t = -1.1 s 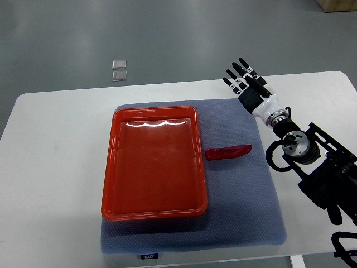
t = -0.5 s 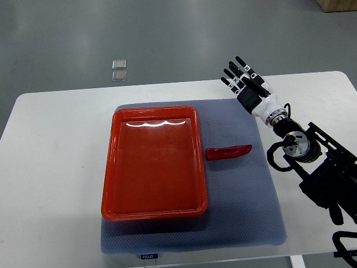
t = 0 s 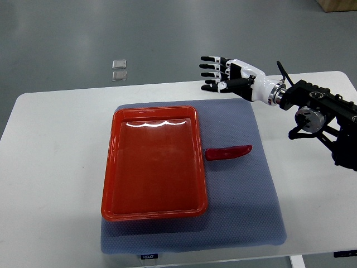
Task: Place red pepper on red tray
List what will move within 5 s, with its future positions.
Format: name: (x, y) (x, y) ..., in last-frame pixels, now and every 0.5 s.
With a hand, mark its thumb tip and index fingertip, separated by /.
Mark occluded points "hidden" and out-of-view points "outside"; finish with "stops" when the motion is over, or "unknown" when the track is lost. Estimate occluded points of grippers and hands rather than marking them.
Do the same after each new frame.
red pepper: (228, 152) (228, 152) (228, 152) (228, 152) (227, 149) (219, 130) (212, 111) (185, 114) (153, 138) (159, 146) (167, 152)
black and white robot hand: (219, 87)/(201, 58) (219, 140)/(197, 112) (225, 157)/(203, 130) (230, 162)/(211, 138) (227, 157)/(211, 138) (221, 138)/(206, 121) (215, 119)/(201, 104) (188, 121)/(175, 108) (156, 145)/(145, 132) (161, 154)/(150, 140) (164, 159)/(147, 134)

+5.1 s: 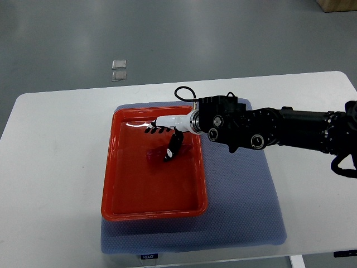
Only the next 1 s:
black and white robot hand: (165, 160)/(146, 132) (206, 102)/(194, 77) (238, 55)/(233, 33)

